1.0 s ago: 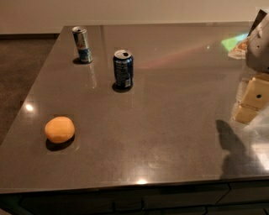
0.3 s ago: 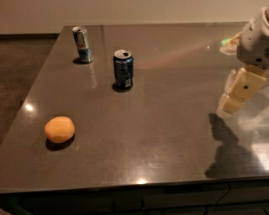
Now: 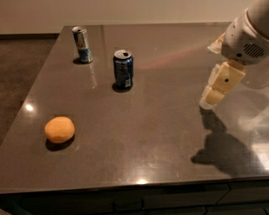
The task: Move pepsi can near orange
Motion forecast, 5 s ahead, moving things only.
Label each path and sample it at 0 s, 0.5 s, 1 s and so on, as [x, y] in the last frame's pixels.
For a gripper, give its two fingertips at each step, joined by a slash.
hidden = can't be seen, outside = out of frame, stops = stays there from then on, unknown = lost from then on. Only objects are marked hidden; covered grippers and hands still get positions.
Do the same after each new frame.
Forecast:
blue pepsi can: [124, 69] [124, 69] [124, 69] [124, 69] [124, 69] [124, 69] [123, 69] [122, 69] [121, 68] [113, 73] [100, 81]
robot gripper: [205, 105]/[209, 48] [178, 94]/[192, 46] [158, 85]/[177, 44] [138, 78]/[158, 41] [127, 75]/[147, 40] [120, 75]/[139, 41] [116, 74]/[133, 44] [115, 72]/[128, 48] [113, 69]/[122, 52] [106, 75]/[114, 56] [94, 84]/[102, 61]

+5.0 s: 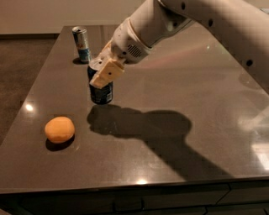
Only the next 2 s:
blue pepsi can: [100, 81] [92, 90] [87, 96] [84, 102] [83, 105]
robot gripper: [94, 84]/[102, 61] [85, 94]/[94, 68] [80, 102]/[88, 73] [77, 108]/[83, 78] [77, 112]/[77, 82]

